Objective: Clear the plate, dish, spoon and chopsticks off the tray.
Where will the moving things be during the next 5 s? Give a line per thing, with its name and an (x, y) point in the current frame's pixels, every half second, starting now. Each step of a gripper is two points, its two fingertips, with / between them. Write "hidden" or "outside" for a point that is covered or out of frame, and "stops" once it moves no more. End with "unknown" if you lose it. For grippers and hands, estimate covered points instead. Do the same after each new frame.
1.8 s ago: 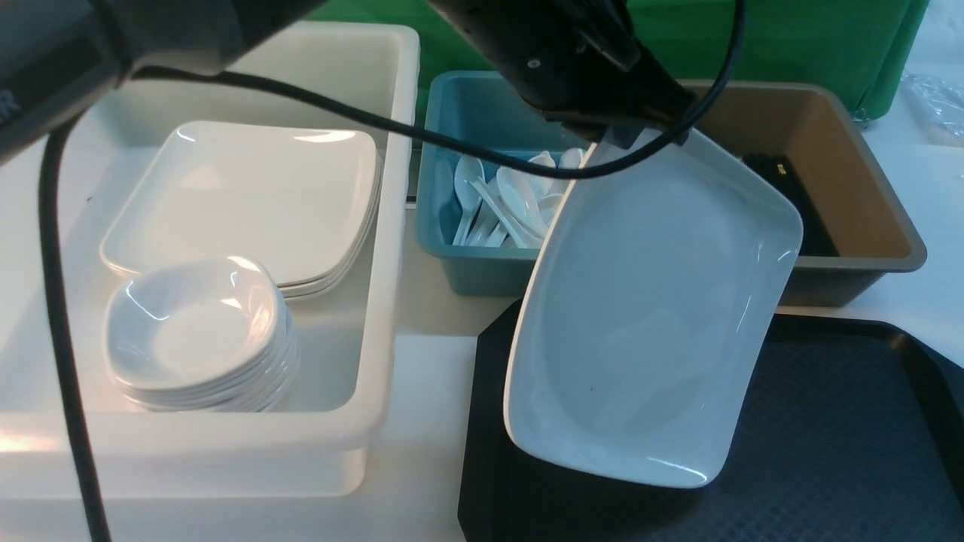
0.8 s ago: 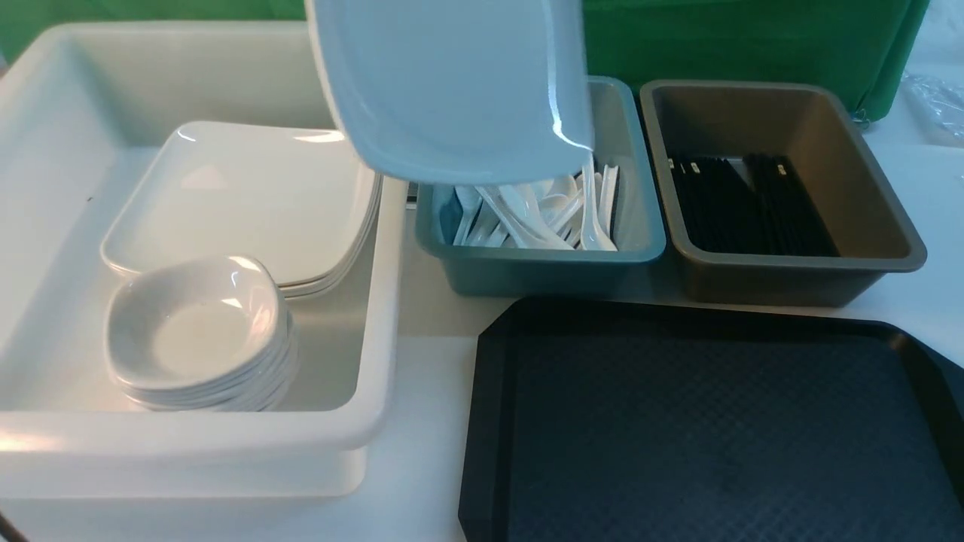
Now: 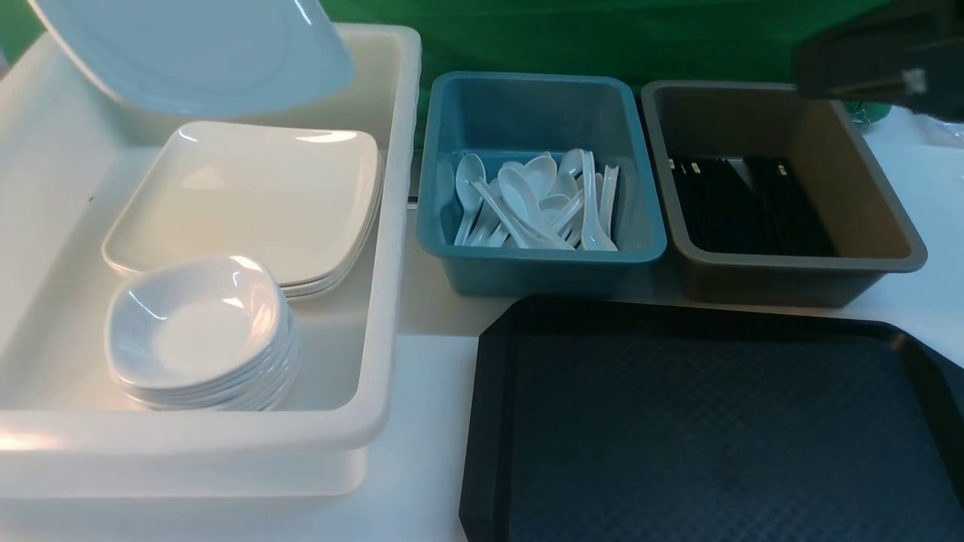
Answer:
white rectangular plate: (181, 12) (175, 54) (196, 89) (218, 124) (234, 155) (243, 181) (249, 197) stops
robot's left gripper: outside outside (23, 55)/(25, 53) (54, 95)/(57, 93) (94, 132)/(96, 131) (80, 181)/(112, 172) (97, 230)/(133, 223) (60, 126)/(63, 126) outside (173, 231)/(174, 232) (86, 433)/(88, 434)
robot's right gripper: (799, 64)/(807, 60) (619, 109)/(622, 107) (613, 79)/(616, 77) (537, 113)/(540, 111) (526, 124)/(529, 122) (525, 124)/(528, 122) (505, 156)/(507, 155) (535, 45)/(538, 44) outside outside outside

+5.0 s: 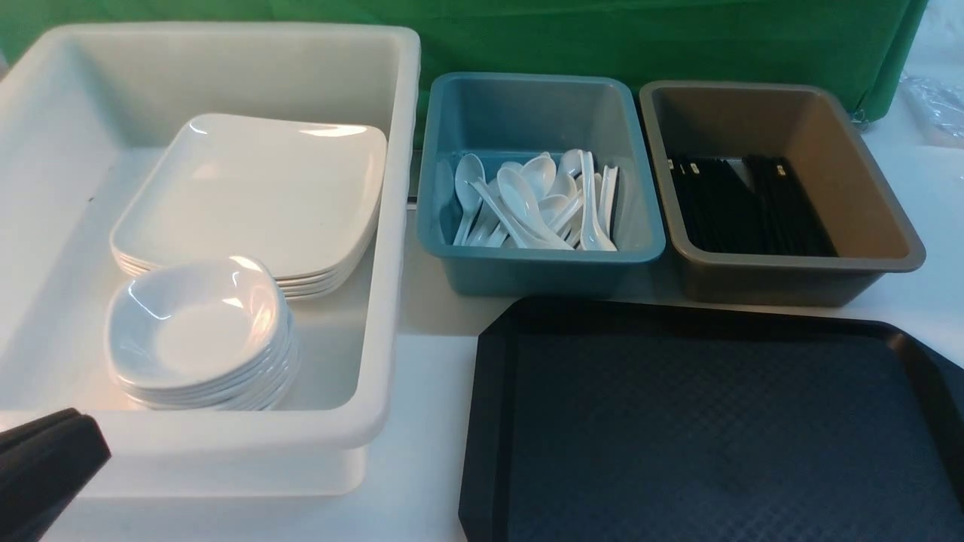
robot's left gripper: (86, 433)/(88, 434) (76, 428)/(78, 430) outside outside outside stops

